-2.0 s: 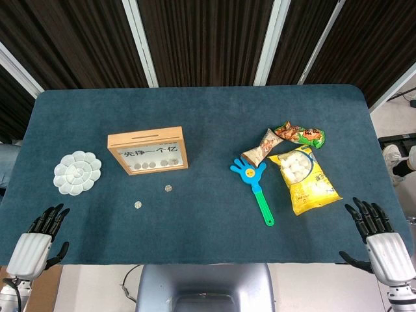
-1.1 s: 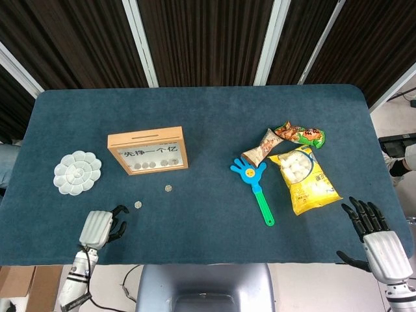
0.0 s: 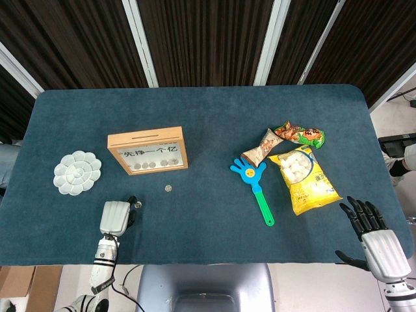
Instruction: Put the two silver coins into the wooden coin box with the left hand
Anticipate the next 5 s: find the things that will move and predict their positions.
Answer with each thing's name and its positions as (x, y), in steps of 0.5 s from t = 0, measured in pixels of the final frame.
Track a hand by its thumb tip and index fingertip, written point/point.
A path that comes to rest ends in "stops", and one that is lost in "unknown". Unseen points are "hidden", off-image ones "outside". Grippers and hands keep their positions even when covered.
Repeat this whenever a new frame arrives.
silver coin: (138, 205) (138, 205) (138, 205) (137, 205) (135, 205) (134, 205) (133, 204) (132, 203) (127, 190) (124, 163) (131, 137)
left robot hand: (135, 211)/(136, 203) (135, 209)/(136, 203) (137, 208)/(139, 202) (137, 208)/(138, 202) (135, 207)/(135, 203) (134, 207)/(135, 203) (133, 206)/(134, 202) (133, 205)/(133, 201) (128, 191)/(128, 188) (124, 165)/(123, 161) (131, 139)/(130, 134)
right robot hand: (335, 251)/(340, 203) (336, 251)/(341, 203) (336, 251)/(341, 203) (336, 251)/(341, 203) (336, 252)/(341, 203) (335, 252)/(340, 203) (335, 252)/(339, 204) (335, 252)/(339, 204) (335, 250)/(338, 202) (332, 245)/(335, 197) (330, 237)/(333, 190)

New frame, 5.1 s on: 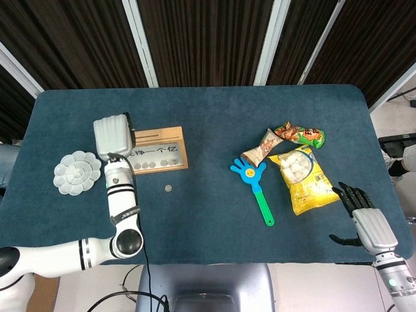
silver coin: (133, 130) (141, 131) (149, 135) (154, 143) (161, 161) hidden (162, 162) stops
left robot hand: (133, 132)/(131, 127) (141, 133)/(139, 129) (149, 137)/(148, 132) (152, 138)/(149, 130) (156, 141)/(154, 122) (164, 166)/(167, 148) (159, 195)/(163, 181) (162, 199)/(165, 188) (166, 196)/(168, 187) (168, 194)/(170, 186) (167, 193)/(169, 186)
right robot hand: (329, 235)/(332, 188) (331, 235)/(335, 187) (333, 235)/(336, 188) (333, 236)/(338, 188) (334, 236)/(338, 188) (334, 237)/(339, 189) (333, 239)/(338, 191) (333, 241)/(338, 193) stops

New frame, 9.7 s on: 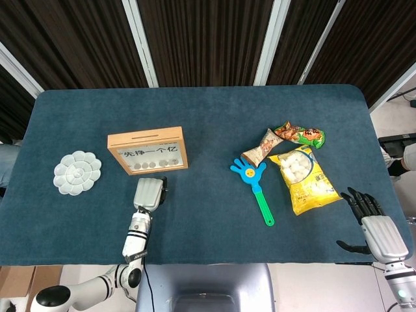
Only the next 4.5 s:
silver coin: (165, 189) (166, 188) (168, 182) (139, 136) (138, 124) (141, 130) (143, 133) (146, 135) (155, 158) (157, 164)
left robot hand: (164, 192)/(166, 187) (166, 190)/(166, 185) (167, 184)/(167, 180) (138, 138)/(137, 134) (137, 127)/(136, 122) (140, 132)/(139, 128) (142, 135)/(141, 130) (144, 137)/(143, 132) (145, 137)/(143, 123) (147, 154)/(149, 123)

